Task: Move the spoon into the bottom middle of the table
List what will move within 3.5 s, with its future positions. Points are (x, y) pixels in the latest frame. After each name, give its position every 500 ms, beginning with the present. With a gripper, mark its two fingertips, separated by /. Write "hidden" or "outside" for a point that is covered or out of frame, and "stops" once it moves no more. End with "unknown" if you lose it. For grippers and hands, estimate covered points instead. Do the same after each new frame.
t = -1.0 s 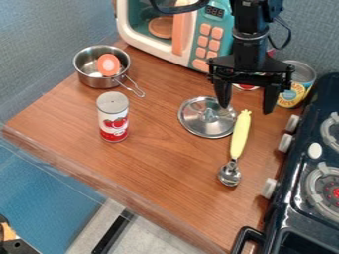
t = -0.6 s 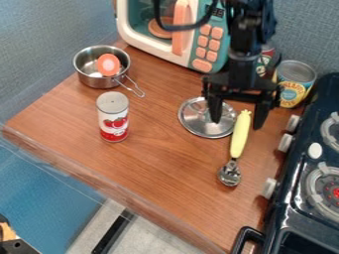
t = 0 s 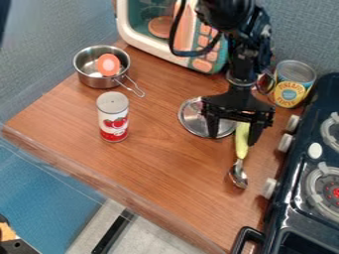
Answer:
yellow-handled spoon: (240, 151) (237, 150) (237, 151) (221, 125) (208, 109) (202, 132) (189, 161) (181, 171)
black robot gripper: (213, 137)/(251, 145) (224, 144)/(255, 151) (230, 146)/(248, 150) (209, 125)/(231, 124) (186, 111)/(207, 100) (186, 139)/(201, 125) (175, 169)/(189, 155) (166, 179)/(180, 164)

